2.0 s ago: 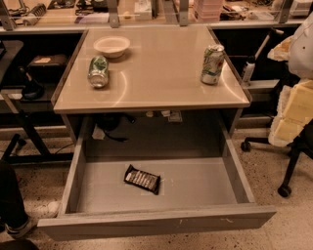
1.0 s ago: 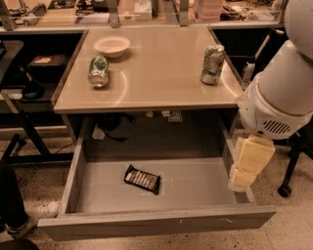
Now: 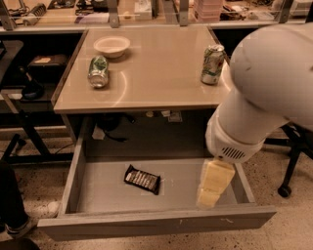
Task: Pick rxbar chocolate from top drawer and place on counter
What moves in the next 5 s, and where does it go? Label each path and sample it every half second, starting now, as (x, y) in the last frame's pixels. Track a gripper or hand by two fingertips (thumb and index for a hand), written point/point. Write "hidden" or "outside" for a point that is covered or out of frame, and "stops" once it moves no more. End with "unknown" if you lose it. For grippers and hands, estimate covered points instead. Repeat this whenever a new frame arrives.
robot gripper with yellow fingers: (204, 206)/(210, 127) (193, 207)/(200, 133) (181, 205)/(189, 136) (167, 202)/(178, 138) (154, 201)/(167, 141) (150, 202)/(164, 143) (137, 205)/(151, 149) (123, 198)/(139, 146) (124, 197)/(139, 147) (125, 196)/(140, 149) (129, 198)/(144, 153)
human hand: outside outside outside (2, 146)/(0, 154) outside outside outside outside (8, 147)/(5, 161) (15, 148)/(11, 161) (17, 153)/(14, 166)

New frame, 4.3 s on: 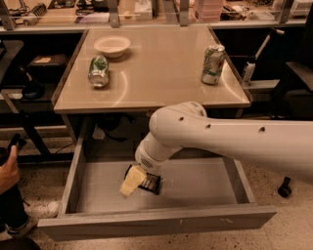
black rxbar chocolate bar: (142, 180) (142, 180) (142, 180) (142, 180) (142, 180) (142, 180) (142, 181) (141, 182) (142, 174) (143, 160) (148, 142)
robot gripper with yellow fingers: (124, 196)/(139, 148) (127, 198)/(142, 152) (131, 200)/(146, 156) (133, 202)/(147, 159) (131, 206)/(145, 163) (135, 197)/(144, 171) (137, 193)/(143, 174) (138, 191)/(144, 175) (138, 181)/(145, 167) (139, 168)/(146, 153) (142, 149)/(149, 135)
human hand: (14, 146)/(10, 159) (16, 151)/(13, 164) (18, 156)/(16, 170) (19, 160)/(18, 173) (18, 165)/(21, 173) (13, 163)/(18, 171) outside outside outside outside outside

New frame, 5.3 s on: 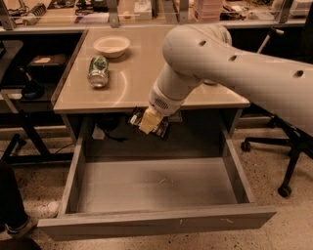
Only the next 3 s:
black rxbar chocolate bar: (150, 123) (150, 102) (147, 89) (144, 83) (145, 81) (146, 81) (146, 85)
robot gripper with yellow fingers: (144, 131)/(152, 116) (145, 109)/(152, 95) (142, 96)/(148, 83) (139, 90)/(145, 77) (140, 88)/(146, 75) (139, 89)/(147, 70) (133, 96)/(146, 61)

